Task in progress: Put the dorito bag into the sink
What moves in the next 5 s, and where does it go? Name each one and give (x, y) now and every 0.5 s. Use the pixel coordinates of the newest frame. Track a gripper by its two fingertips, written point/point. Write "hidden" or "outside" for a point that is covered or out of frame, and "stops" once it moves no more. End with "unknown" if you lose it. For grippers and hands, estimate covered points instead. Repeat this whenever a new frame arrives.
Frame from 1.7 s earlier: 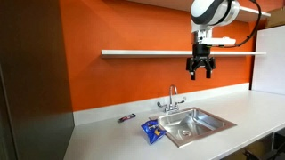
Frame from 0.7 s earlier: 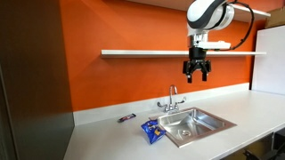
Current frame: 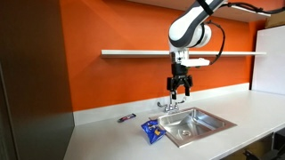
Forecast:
gripper: (187, 95)/(175, 99) (178, 106)/(167, 109) (171, 113)/(160, 117) (167, 121)/(156, 125) (164, 125)/(153, 129) (162, 127)/(151, 131) (161, 129)/(151, 133) (161, 129)/(150, 134) (158, 132)/(153, 134) (155, 133)/(155, 133) (155, 131)/(155, 131)

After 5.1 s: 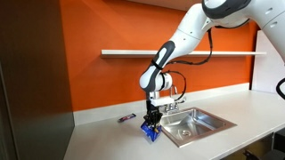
blue Doritos bag: (151, 130) (150, 121) (159, 116) (170, 111) (184, 109) (190, 113) (192, 120) (190, 127) (189, 132) stops
gripper: (155, 130)/(154, 130) (152, 122)/(152, 122) (157, 117)/(157, 117) (173, 112)/(173, 112) (187, 110)/(186, 110) (194, 113)/(193, 113) (195, 121)/(195, 121) (193, 128)/(193, 128) (192, 134)/(192, 134) (192, 136)/(192, 136) (193, 137)/(192, 137)

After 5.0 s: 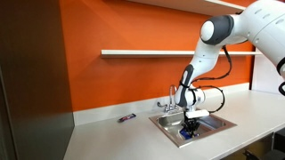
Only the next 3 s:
gripper: (193, 137)/(192, 137) (193, 137)/(192, 138) (195, 132)/(187, 134) (194, 121)/(183, 123) (194, 117)/(182, 119) (191, 115)/(180, 118) (195, 110)/(184, 114)

